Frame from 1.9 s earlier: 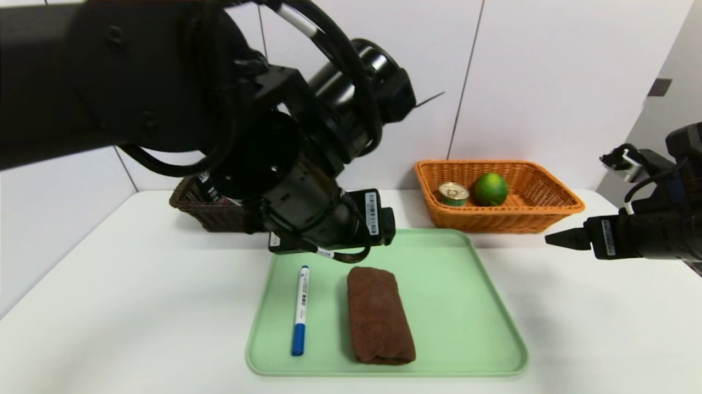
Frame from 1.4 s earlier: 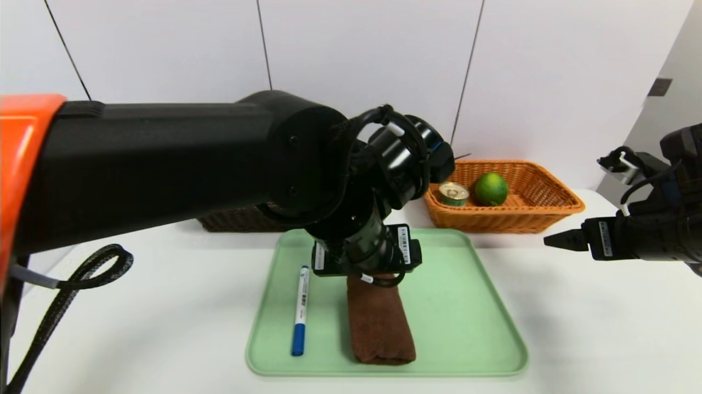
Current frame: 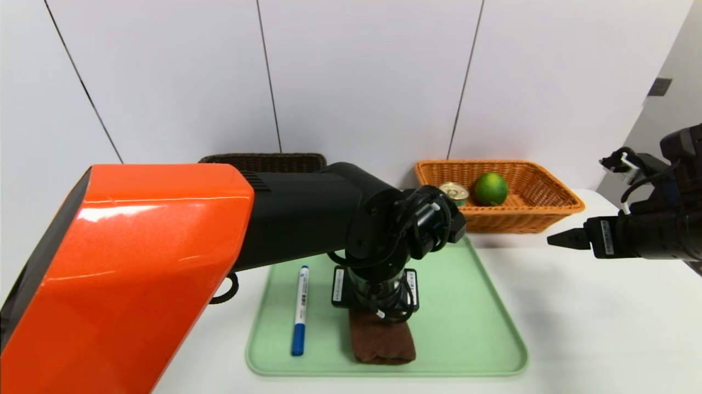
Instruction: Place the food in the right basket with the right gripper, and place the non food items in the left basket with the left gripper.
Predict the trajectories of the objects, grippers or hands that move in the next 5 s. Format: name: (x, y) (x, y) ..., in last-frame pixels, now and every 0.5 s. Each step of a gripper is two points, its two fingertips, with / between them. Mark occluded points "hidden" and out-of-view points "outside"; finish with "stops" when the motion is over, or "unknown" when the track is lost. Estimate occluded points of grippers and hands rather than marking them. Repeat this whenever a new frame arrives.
brown folded towel: (380, 315) (383, 310) (380, 262) (341, 214) (302, 167) (289, 161) (292, 178) stops
robot's left gripper: (354, 299)/(397, 302) (373, 292)/(385, 292) (373, 237)/(385, 238) (311, 141)/(321, 140) (282, 128)/(291, 125) (286, 153)/(294, 152) (281, 170)/(302, 166) (277, 176)/(309, 170) (257, 145)/(298, 137) (240, 178)/(299, 164) (265, 269)/(335, 256)

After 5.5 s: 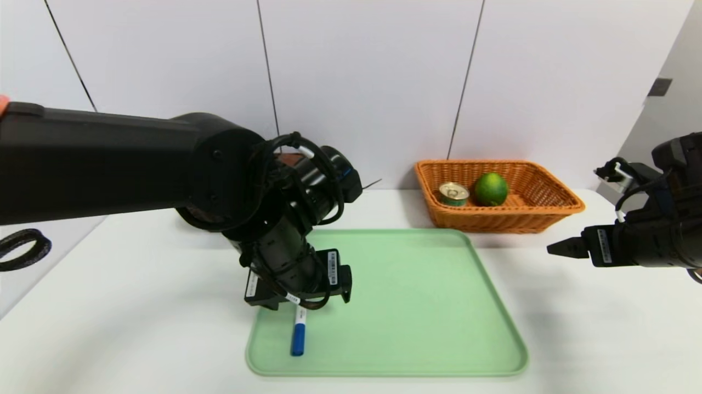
white marker with blue cap: (301, 311) (301, 311) (301, 311) (301, 311) (304, 310) (309, 311) (321, 270) (309, 211) (263, 157) (255, 163) (254, 178)
robot's left gripper: (278, 304)/(344, 296) (284, 305)/(346, 298) (286, 299)/(345, 295) (286, 300)/(343, 299) (295, 301)/(336, 300) (308, 305)/(314, 305) (318, 280)/(323, 279) (319, 172)/(325, 170) (256, 133)/(261, 132) (247, 160)/(251, 159) (250, 174)/(254, 174)

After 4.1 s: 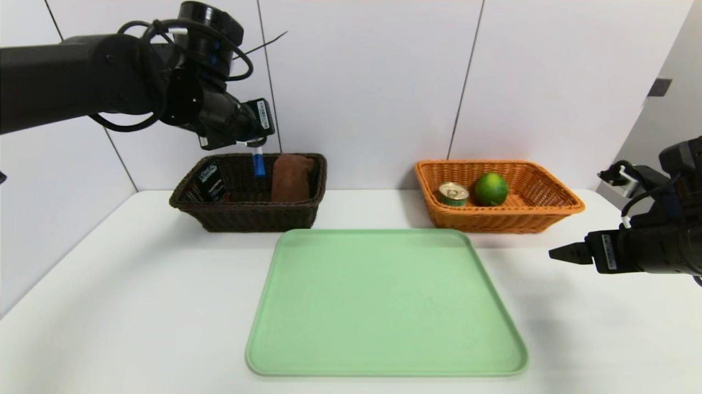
white marker with blue cap: (257, 150) (255, 165) (254, 180) (253, 189) stops
robot's left gripper: (254, 134)/(258, 133) (246, 164)/(251, 163) (250, 175)/(254, 174) (247, 177)/(262, 174) (234, 165)/(267, 158) (190, 109)/(242, 109) (72, 128)/(151, 135) outside outside outside outside
robot's right gripper: (560, 257)/(620, 253) (560, 256)/(620, 251) (558, 256)/(618, 252) (558, 257)/(618, 253) (558, 258)/(618, 253) (545, 210)/(601, 201) (590, 141)/(661, 122) (699, 200)/outside outside outside outside

